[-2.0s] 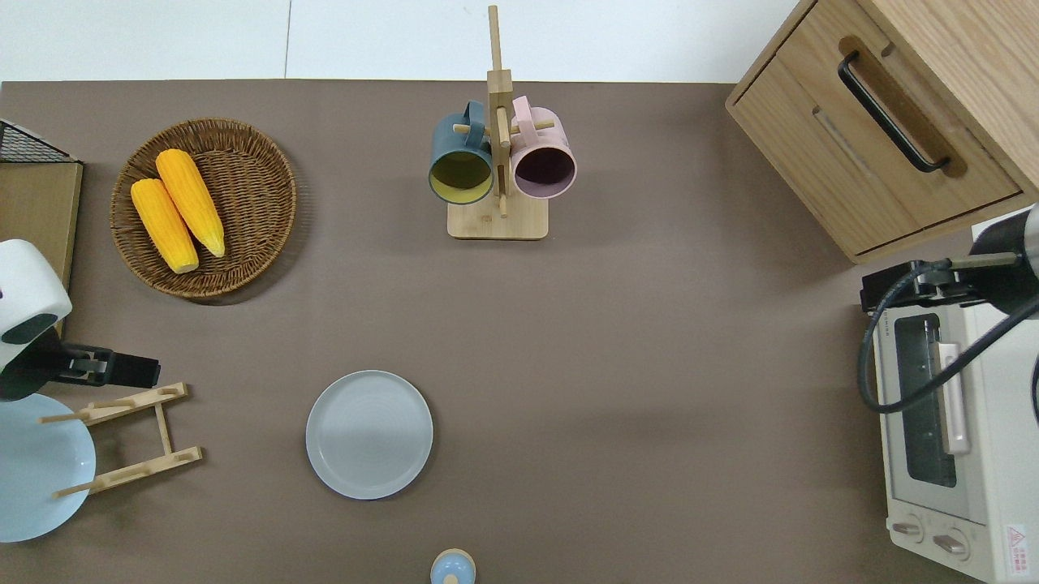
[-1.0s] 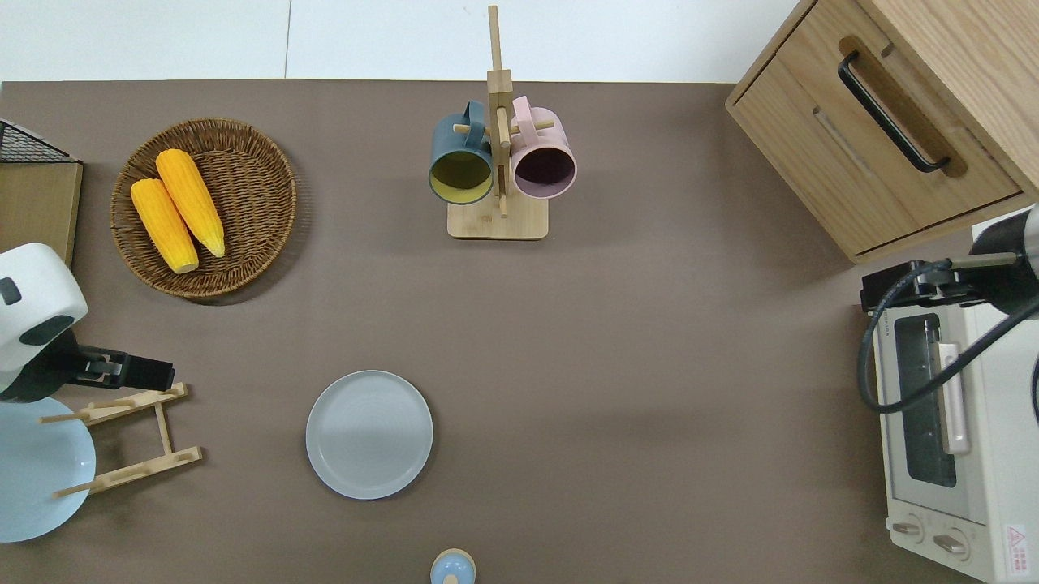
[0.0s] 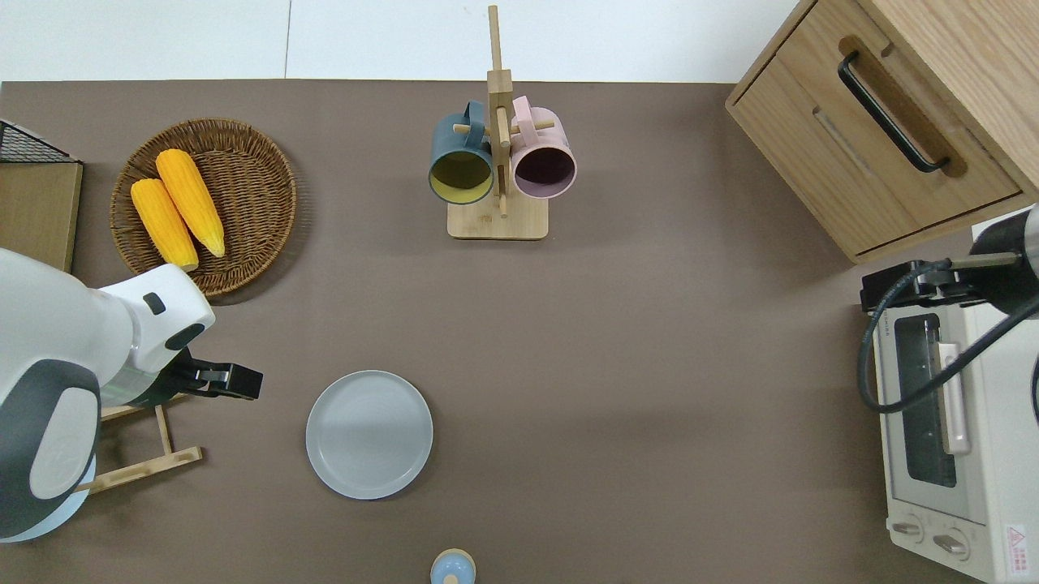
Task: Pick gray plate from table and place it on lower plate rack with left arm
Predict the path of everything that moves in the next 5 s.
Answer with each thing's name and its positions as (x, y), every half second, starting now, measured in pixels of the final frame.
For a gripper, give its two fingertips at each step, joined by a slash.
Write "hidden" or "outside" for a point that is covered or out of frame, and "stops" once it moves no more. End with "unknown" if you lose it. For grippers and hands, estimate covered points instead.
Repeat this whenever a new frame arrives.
gray plate: (370, 433) (370, 433) (370, 433) (370, 433) (370, 433) (370, 433) (380, 432) (384, 430) (382, 428) (358, 428) (319, 438)
robot's left gripper: (254, 391)/(180, 385) (291, 401)/(221, 397) (306, 421)/(242, 417) (320, 434)/(260, 429) (349, 431)/(291, 427) (361, 429)/(303, 426) (347, 428)/(320, 426) (334, 426)/(329, 426) (329, 425)/(328, 425) (299, 428)/(298, 428) (250, 443)/(250, 443)

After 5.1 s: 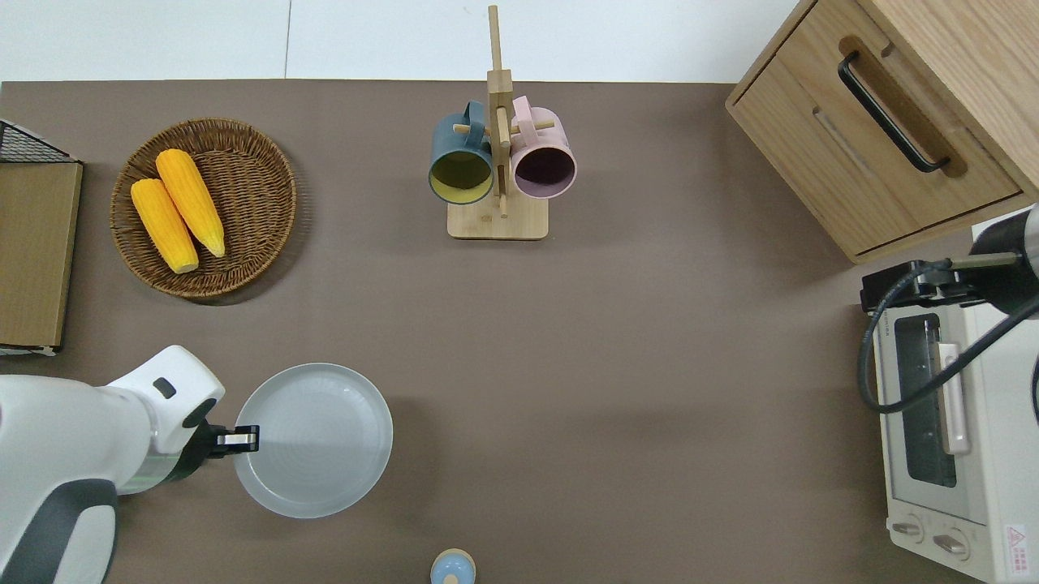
gray plate: (313, 440) (280, 446) (208, 457) (159, 465) (120, 471) hidden hidden hidden hidden hidden hidden
robot's left gripper: (243, 445)/(242, 445) (200, 452)/(199, 452) (122, 461)/(121, 461) (48, 487)/(47, 487) (13, 498)/(12, 499) (22, 492)/(21, 493) (12, 496)/(11, 496) (23, 467)/(22, 467) (51, 452)/(50, 452) (84, 443)/(20, 458) (96, 431)/(1, 450)

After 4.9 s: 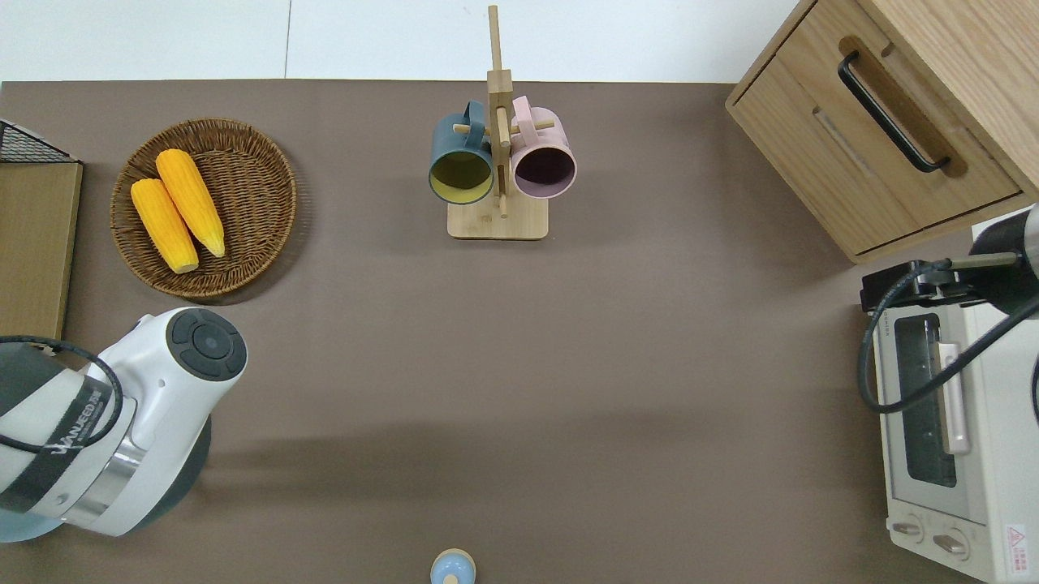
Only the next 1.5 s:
robot's left gripper: (94, 433)/(2, 452) (133, 413)/(25, 433) (217, 399)/(121, 405) (235, 370)/(145, 363)

